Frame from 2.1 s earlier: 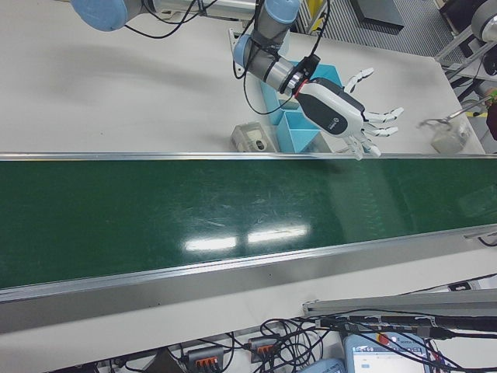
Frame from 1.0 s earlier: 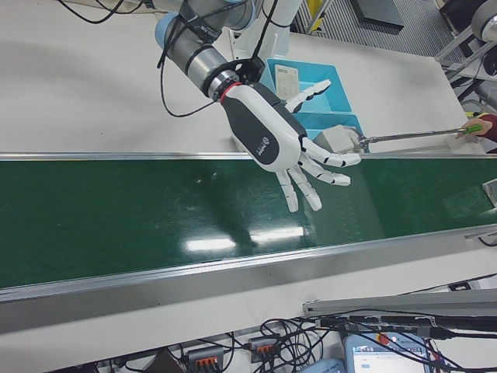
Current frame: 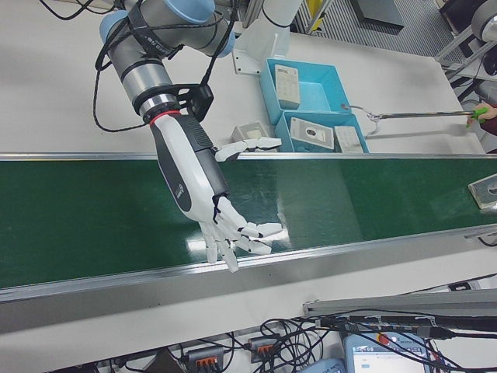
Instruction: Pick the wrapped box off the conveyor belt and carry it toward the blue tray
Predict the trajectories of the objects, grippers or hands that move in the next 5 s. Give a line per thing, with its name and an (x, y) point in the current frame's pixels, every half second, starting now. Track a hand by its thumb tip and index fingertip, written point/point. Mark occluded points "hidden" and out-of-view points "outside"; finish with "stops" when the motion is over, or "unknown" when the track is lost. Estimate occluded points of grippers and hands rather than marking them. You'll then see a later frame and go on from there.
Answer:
large wrapped white box: (488, 191) (484, 190) (481, 189) (476, 188) (472, 188) (466, 188) (458, 189) (449, 189) (441, 190) (431, 190) (421, 190)
small white box with printed face: (312, 135) (313, 137) (376, 106) hidden hidden hidden hidden hidden hidden hidden hidden
metal reacher tool with green handle: (415, 116) (410, 126) (442, 106) (468, 101) (468, 122) (469, 137) (469, 136) (464, 136) (450, 130) (414, 113) (379, 96)
blue plastic tray: (321, 135) (321, 135) (327, 135) (331, 135) stops
white robot hand: (280, 142)/(281, 227) (308, 153)/(316, 235) (327, 149)/(344, 235) (330, 138)/(353, 224) (326, 132)/(352, 209) (324, 128)/(351, 199) (324, 128)/(349, 198) (324, 128)/(349, 197) (323, 128)/(347, 196) (322, 129)/(345, 198) (320, 129)/(343, 201)
human hand: (474, 110)/(467, 123) (485, 116)/(481, 127) (492, 108)/(488, 117) outside outside outside outside outside (485, 130)/(482, 142) (466, 118)/(465, 131) (448, 106)/(447, 120)

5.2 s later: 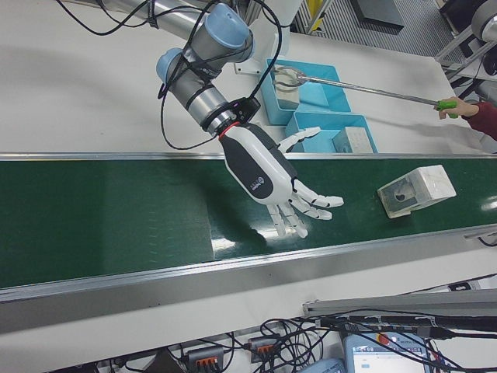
large wrapped white box: (417, 190) (406, 191) (395, 192) (383, 192) (372, 192) (360, 192) (349, 192) (340, 189) (336, 181) (331, 173) (337, 154)
small white carton: (287, 86) (287, 86) (287, 86) (289, 88) (295, 93) (308, 89) (332, 67) (362, 62) (408, 96) (453, 130) (478, 148)
metal reacher tool with green handle: (367, 90) (365, 89) (366, 86) (373, 80) (393, 74) (408, 70) (417, 69) (425, 74) (430, 92) (436, 109) (439, 119)
white robot hand: (319, 129)/(342, 201) (320, 132)/(342, 207) (322, 136)/(343, 211) (325, 139)/(344, 214) (326, 142)/(346, 215) (328, 144)/(347, 216) (330, 146)/(347, 216) (331, 147)/(347, 213) (332, 147)/(345, 206) (333, 146)/(342, 198) (338, 131)/(349, 177)
human hand: (441, 102)/(440, 117) (439, 99)/(441, 113) (438, 95)/(443, 109) (446, 88)/(449, 103) (467, 79)/(465, 94) (480, 76)/(476, 91) (479, 83)/(474, 98) (478, 89)/(473, 103) outside outside outside

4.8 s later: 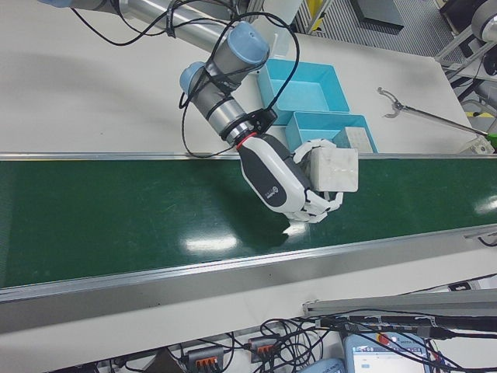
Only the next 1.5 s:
large wrapped white box: (329, 169) (346, 136) (363, 104) (377, 77)
white robot hand: (333, 145)/(341, 194) (344, 115)/(359, 158) (354, 84)/(377, 121) (363, 58)/(392, 90)

